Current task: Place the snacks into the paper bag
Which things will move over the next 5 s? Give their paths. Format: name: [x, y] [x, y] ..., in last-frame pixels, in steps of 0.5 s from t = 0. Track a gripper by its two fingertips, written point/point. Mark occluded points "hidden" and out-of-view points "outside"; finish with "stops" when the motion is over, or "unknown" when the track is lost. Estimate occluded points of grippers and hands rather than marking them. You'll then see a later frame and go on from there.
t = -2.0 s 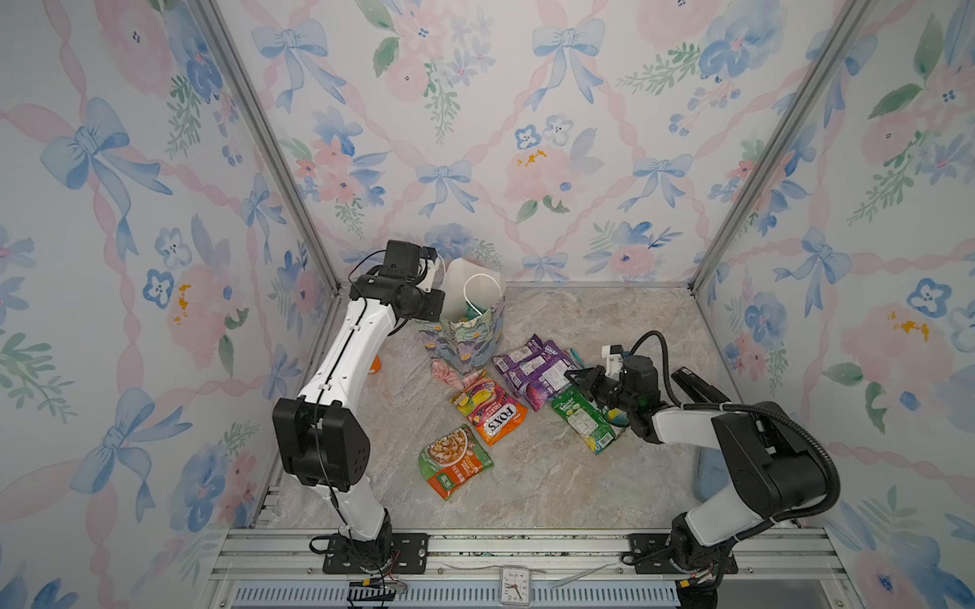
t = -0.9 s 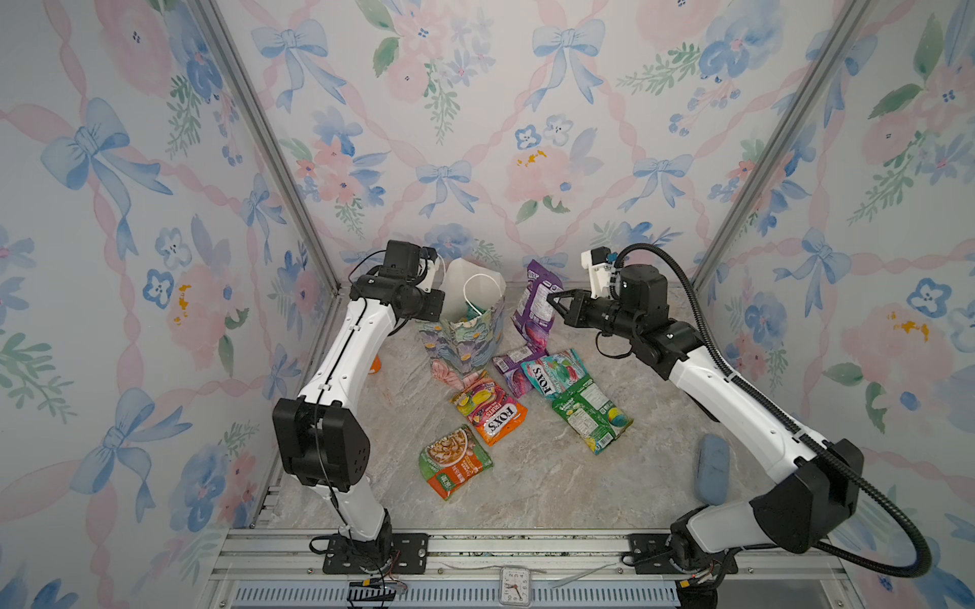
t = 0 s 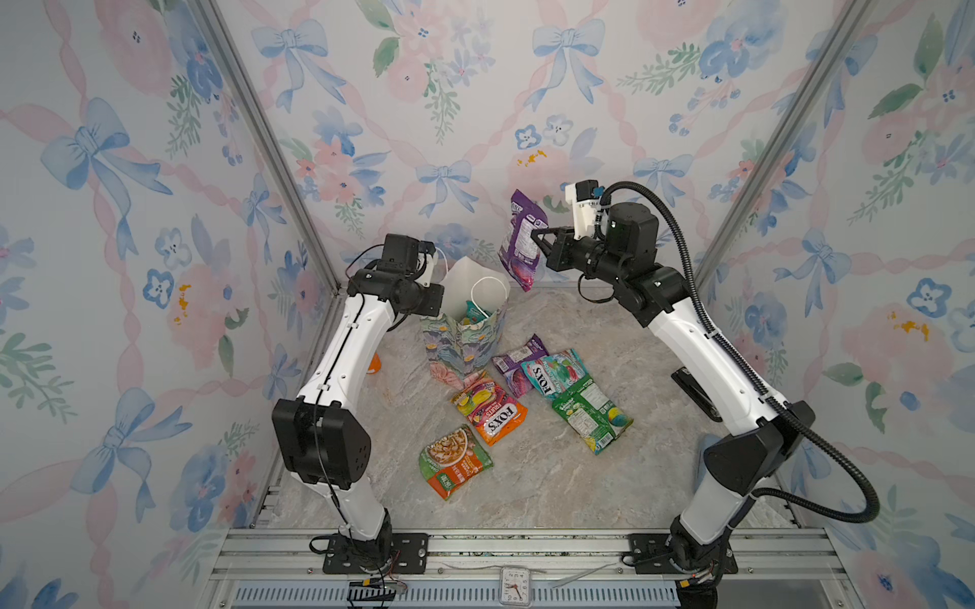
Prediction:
large purple snack packet: [523, 241] [478, 241] [469, 231] [468, 222] [467, 242] [470, 254] [477, 261] [468, 274] [465, 280] [462, 286] [466, 297]
robot's right gripper: [532, 234]/[534, 233] [487, 233]/[489, 233] [476, 224]/[478, 223] [476, 211]/[478, 210] [471, 222]/[473, 221] [481, 246]/[483, 245] [486, 253]/[488, 252] [474, 263]/[476, 263] [470, 269]/[472, 269] [470, 273]/[472, 272] [475, 277]/[485, 278]

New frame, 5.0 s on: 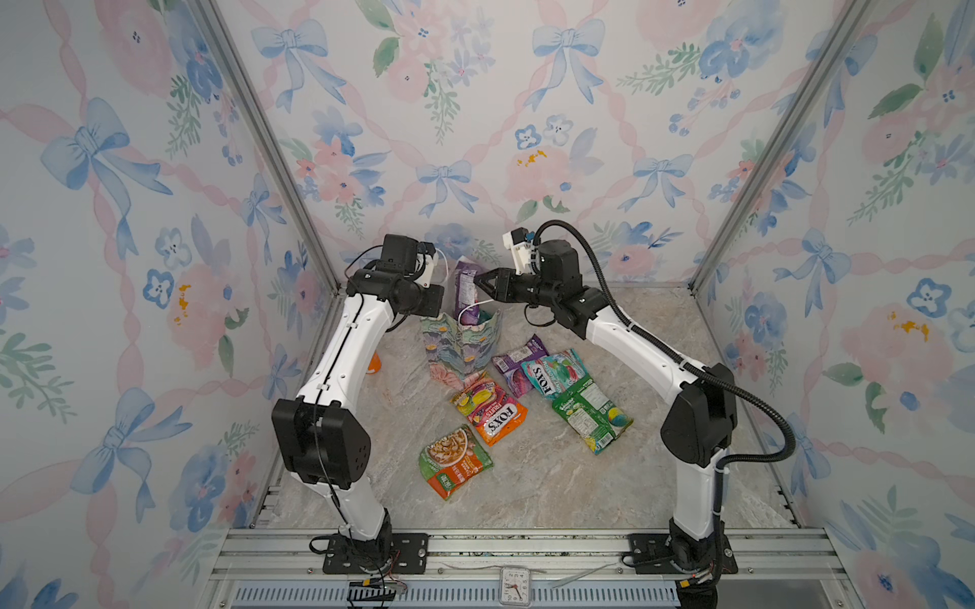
robot's right gripper: [475, 278]/[483, 279] [499, 258]/[525, 260] [524, 318]/[555, 316] [520, 401]/[545, 400] [519, 418]/[537, 419] [516, 408]/[533, 409] [510, 411]/[523, 410] [512, 425]/[526, 422] [505, 404]/[519, 402] [491, 411]/[506, 409] [495, 408]/[499, 408]

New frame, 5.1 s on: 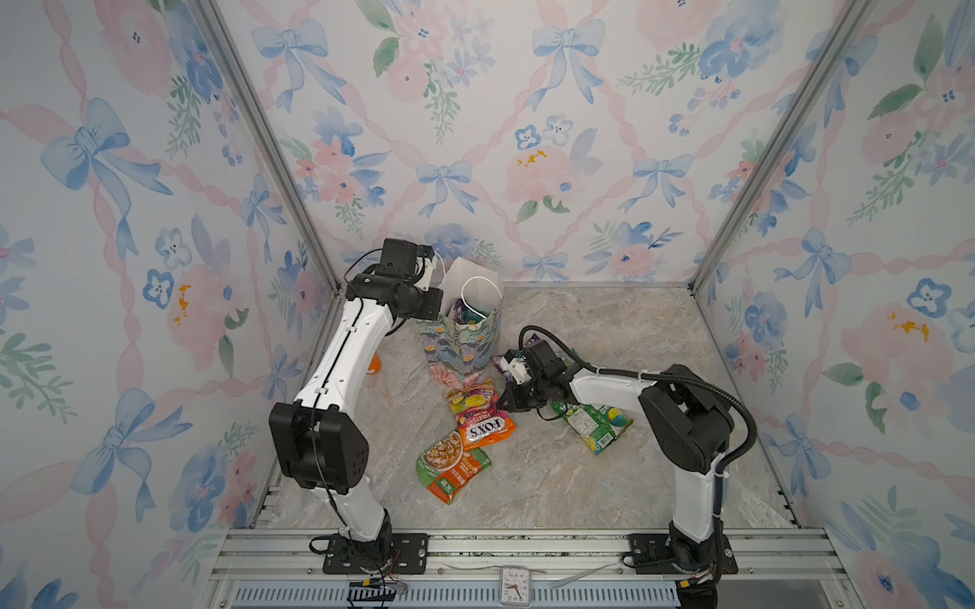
orange Fox's candy packet: [480, 416] [499, 395] [526, 363] [533, 303] [521, 259] [516, 234] [504, 231] [483, 244] [462, 257] [462, 264] [465, 273]
robot's right gripper: [497, 407]/[498, 407] [508, 387]/[509, 387] [534, 358]/[534, 358] [542, 297]/[542, 297] [529, 253]/[530, 253] [523, 230]/[524, 230] [510, 228]/[511, 228] [475, 249]/[476, 249] [465, 252]/[466, 252] [463, 257]/[464, 257] [466, 273]/[467, 273]

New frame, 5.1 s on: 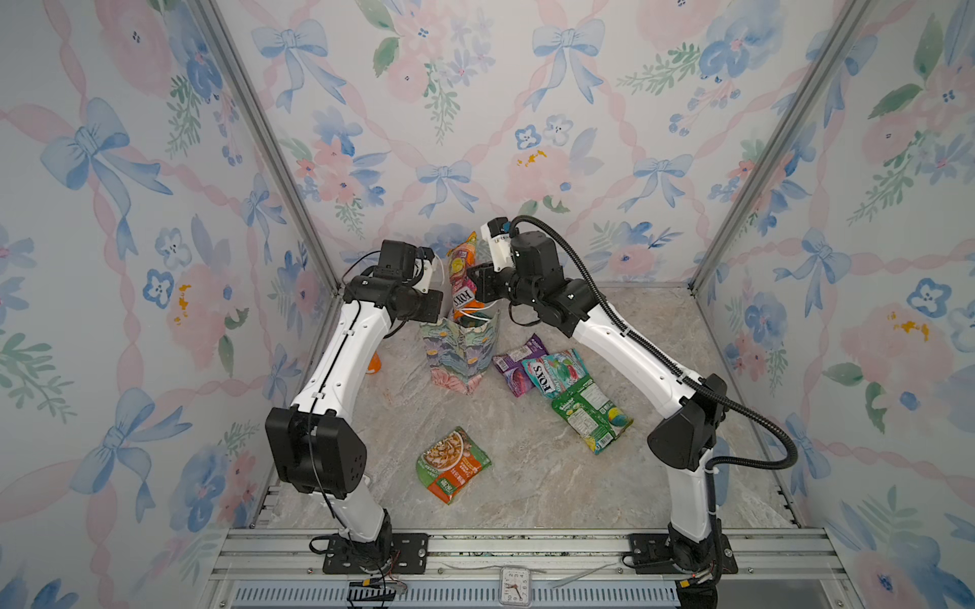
orange Fox's candy packet: [466, 276] [468, 288] [468, 289] [472, 317] stops
green snack packet: [590, 414] [590, 414] [590, 414] [590, 414] [590, 414] [590, 414] [590, 414] [589, 414] [582, 419] [581, 419] [563, 420]
robot's right gripper: [467, 272]/[467, 272] [468, 283]/[469, 283] [468, 284]/[468, 284] [469, 277]/[493, 277] [516, 291]/[550, 288] [546, 359]/[579, 359] [595, 382]/[628, 394] [596, 401]/[628, 416] [570, 410]/[601, 424] [589, 411]/[618, 421] [557, 423]/[583, 432]

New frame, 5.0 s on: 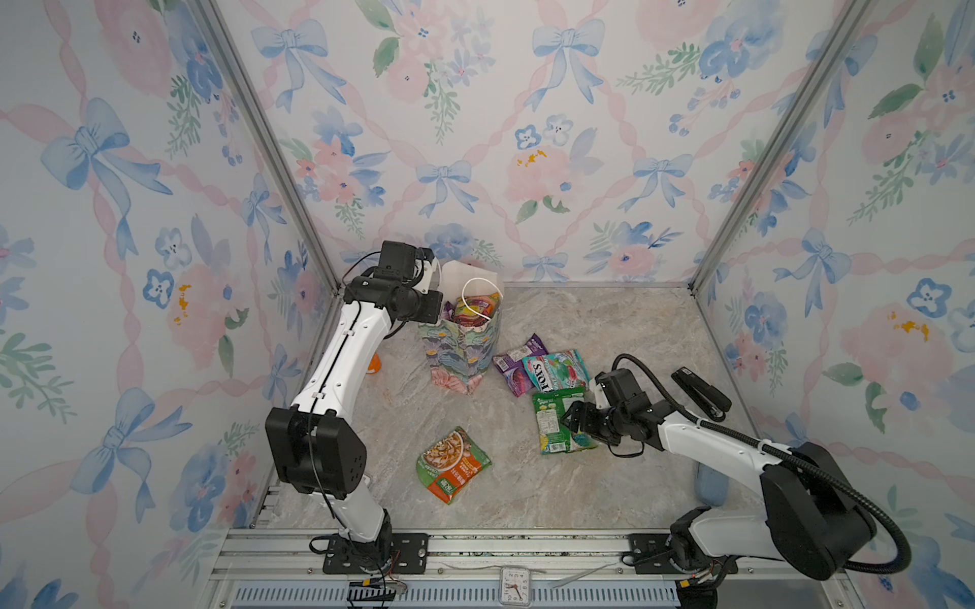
green snack packet: [564, 420] [551, 423] [549, 422] [546, 417] [549, 406] [547, 356] [532, 307] [513, 262] [494, 226] [475, 240] [464, 259]
robot's right gripper: [561, 422]/[587, 431] [554, 421]/[576, 431] [555, 424]/[573, 432] [559, 424]/[560, 424] [560, 404]/[561, 405] [554, 349]/[554, 350] [551, 291]/[551, 291] [532, 242]/[533, 242] [497, 222]/[498, 222] [475, 238]/[476, 238] [461, 262]/[462, 262]

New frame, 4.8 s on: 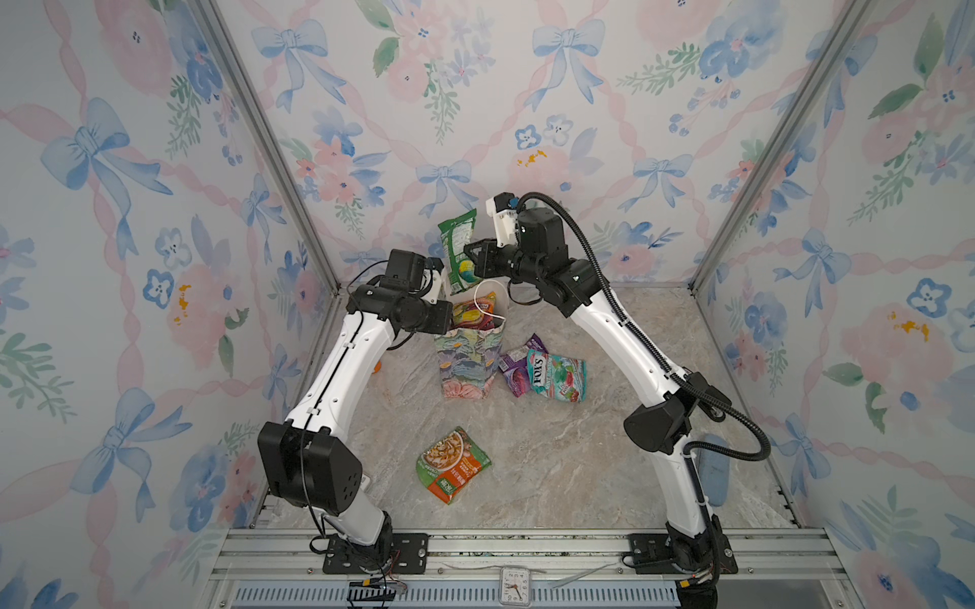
green snack packet: [462, 251] [468, 276] [472, 282] [467, 292] [464, 305] [465, 319] stops
robot's right gripper: [464, 249]/[465, 249] [469, 273]/[470, 273] [479, 278]/[480, 278] [468, 289]/[469, 289] [465, 300]/[466, 300] [465, 297]/[475, 299] [488, 269]/[518, 271] [563, 318]/[593, 327] [574, 362]/[598, 372] [571, 374]/[590, 383] [571, 375]/[583, 382]

